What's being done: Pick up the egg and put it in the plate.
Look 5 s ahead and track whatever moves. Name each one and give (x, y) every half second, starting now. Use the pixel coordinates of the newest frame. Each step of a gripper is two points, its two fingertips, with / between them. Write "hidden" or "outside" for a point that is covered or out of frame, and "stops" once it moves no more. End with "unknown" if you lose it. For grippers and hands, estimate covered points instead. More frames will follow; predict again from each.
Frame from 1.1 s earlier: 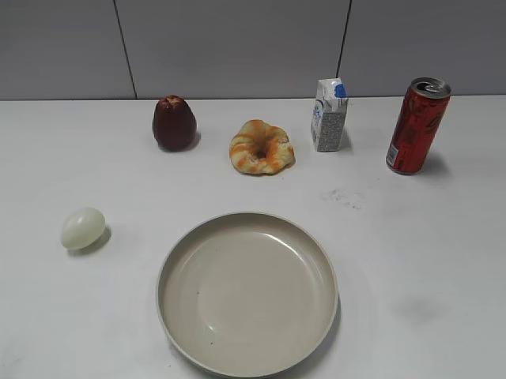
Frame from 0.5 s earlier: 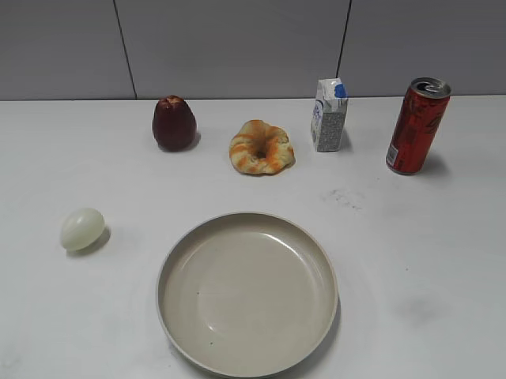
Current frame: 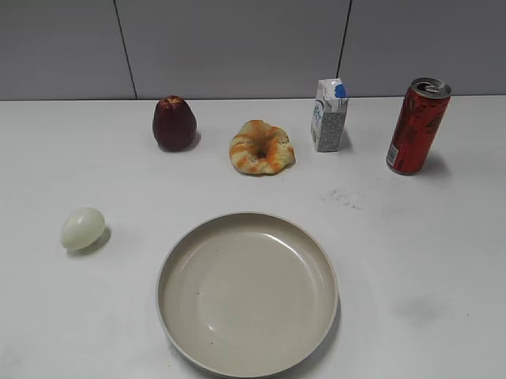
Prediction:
pale white egg: (83, 229) (83, 229) (83, 229) (82, 230) (99, 229) (142, 224) hidden hidden hidden (258, 300) (256, 301)
robot's left gripper: outside outside (18, 216)/(53, 235) (65, 215)/(93, 234) (76, 225)/(98, 239) (127, 217)/(146, 239) (255, 269)/(271, 304) (256, 259)/(280, 300) (22, 156)/(63, 172) outside outside

